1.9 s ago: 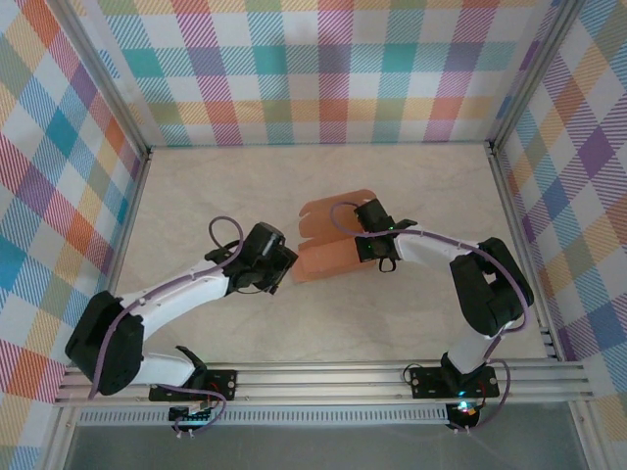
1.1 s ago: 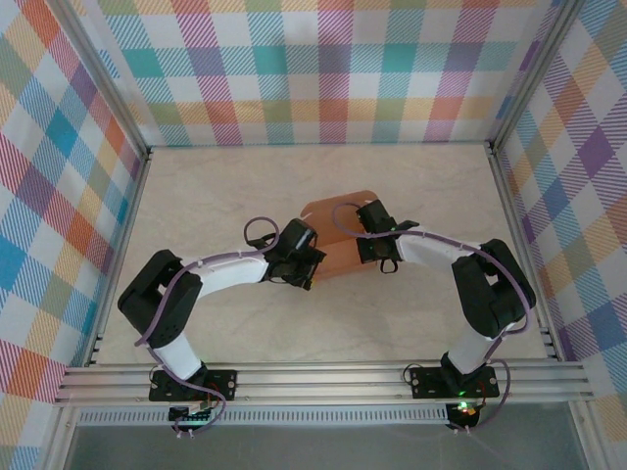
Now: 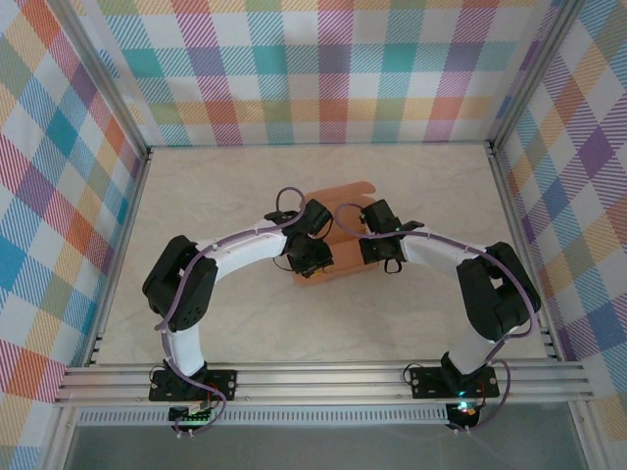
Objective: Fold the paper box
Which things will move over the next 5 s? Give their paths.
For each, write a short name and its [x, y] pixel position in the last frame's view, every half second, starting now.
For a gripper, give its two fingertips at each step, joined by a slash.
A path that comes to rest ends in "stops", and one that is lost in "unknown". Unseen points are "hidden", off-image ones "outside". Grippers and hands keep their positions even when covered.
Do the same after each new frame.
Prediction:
orange cardboard box: [338, 236] [339, 238] [340, 238] [341, 237] [340, 237] [340, 237] [337, 241] [330, 245] stops
robot's left gripper: [319, 271]/[327, 267] [311, 278]/[321, 272] [320, 271]/[323, 268] [324, 270]/[325, 270] [329, 269]/[331, 268] [334, 269]/[338, 266] [323, 269]/[332, 263] [271, 255]/[284, 249] [280, 259]/[283, 256] [300, 259]/[300, 258] [290, 251]/[291, 250]

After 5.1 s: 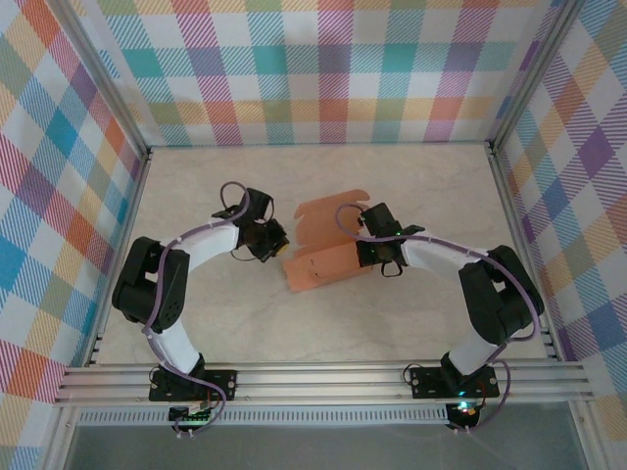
orange cardboard box: [330, 241] [334, 232] [336, 224] [337, 222] [336, 223] [336, 224] [339, 215] [342, 202] [344, 204] [347, 207] [351, 211]
robot's left gripper: [285, 247]/[286, 246] [291, 228]/[291, 228] [301, 237]/[301, 237] [312, 236]/[312, 236] [311, 233]/[311, 233] [295, 227]/[296, 226] [237, 242]/[252, 220] [269, 229]/[278, 214] [287, 225]/[293, 215] [299, 223]/[304, 217] [310, 227]/[314, 222]
robot's right gripper: [367, 252]/[367, 252] [367, 243]/[367, 243] [368, 241]/[368, 241] [362, 240]/[362, 240] [355, 253]/[355, 253] [361, 247]/[361, 247] [365, 241]/[365, 241] [362, 230]/[362, 230] [362, 234]/[362, 234] [363, 236]/[363, 236] [365, 242]/[365, 242]

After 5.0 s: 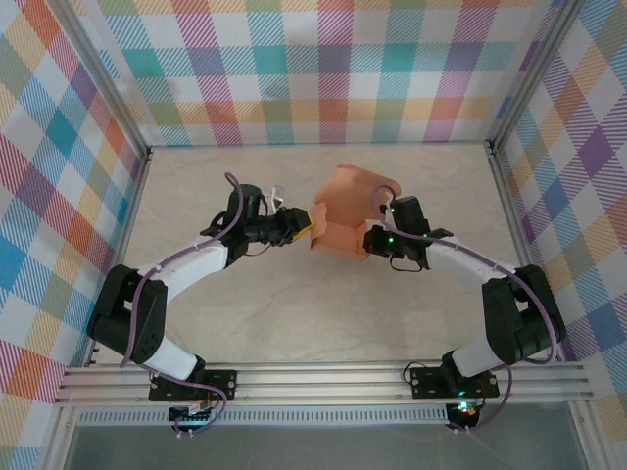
orange cardboard box: [351, 211] [346, 217] [341, 224] [339, 231] [341, 234] [339, 234] [340, 235] [341, 233] [339, 232] [337, 233] [342, 230]
robot's left gripper: [310, 227]/[314, 222] [314, 239]/[319, 235] [313, 250]/[317, 247] [312, 258]/[316, 256] [315, 259]/[319, 257] [313, 264]/[315, 263] [310, 263]/[313, 263] [310, 259]/[311, 259] [308, 269]/[309, 269] [303, 269]/[313, 269] [295, 264]/[322, 262]
robot's right gripper: [365, 242]/[365, 242] [368, 244]/[368, 244] [368, 246]/[369, 246] [368, 252]/[368, 252] [369, 255]/[369, 255] [367, 254]/[367, 254] stops

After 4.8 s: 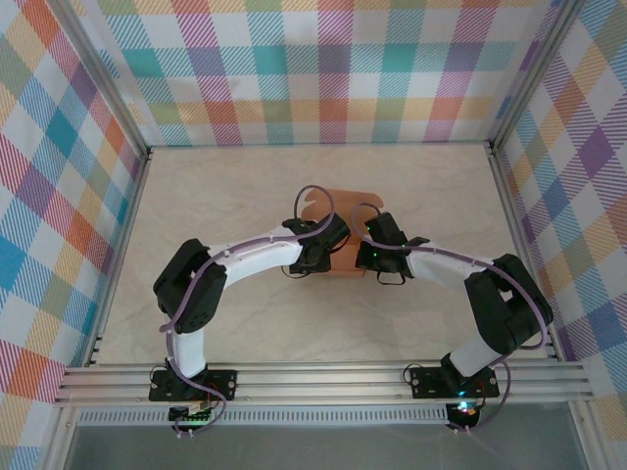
orange cardboard box: [341, 231] [343, 229] [348, 228] [348, 228] [349, 227] [352, 227] stops
robot's left gripper: [300, 265]/[317, 263] [285, 264]/[319, 259] [259, 250]/[294, 240] [254, 254]/[287, 243] [254, 255]/[287, 244] [250, 258]/[282, 247] [250, 258]/[282, 246] [252, 259]/[284, 248] stops
robot's right gripper: [363, 258]/[364, 258] [366, 254]/[366, 254] [371, 254]/[374, 254] [372, 255]/[377, 255] [374, 251]/[375, 251] [375, 249]/[376, 249] [372, 248]/[384, 248] [374, 246]/[384, 246] [378, 245]/[379, 245] [373, 247]/[383, 246] [375, 241]/[385, 241]

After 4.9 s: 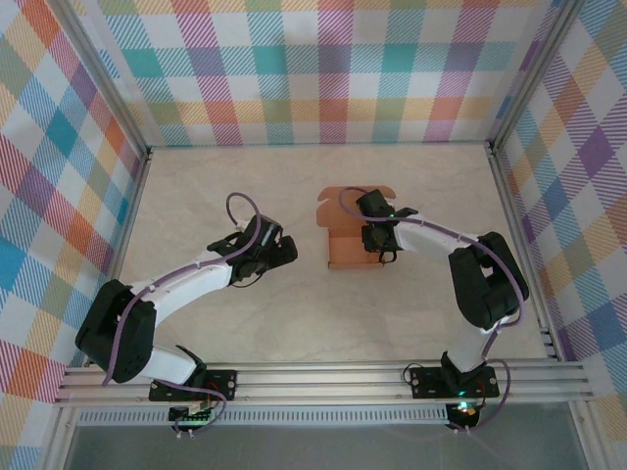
robot's left gripper: [255, 260]/[287, 249] [257, 261]/[289, 250] [270, 259]/[300, 249] [303, 259]/[324, 252] [312, 257]/[330, 250] [317, 254]/[333, 248] [321, 254]/[332, 249] stops

